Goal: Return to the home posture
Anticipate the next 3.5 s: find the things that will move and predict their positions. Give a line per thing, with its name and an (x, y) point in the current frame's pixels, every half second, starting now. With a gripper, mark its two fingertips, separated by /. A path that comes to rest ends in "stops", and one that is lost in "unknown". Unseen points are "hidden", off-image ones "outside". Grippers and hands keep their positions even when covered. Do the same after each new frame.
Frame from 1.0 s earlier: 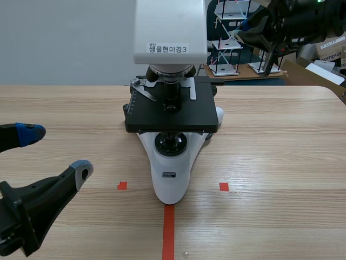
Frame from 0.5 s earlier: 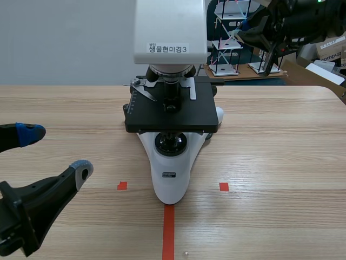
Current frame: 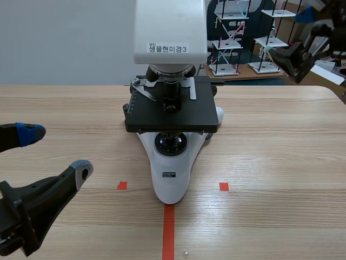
robot's right gripper: (275, 47)/(306, 16) (290, 93)/(339, 63) (292, 138)/outside (282, 148)/(338, 120) stops

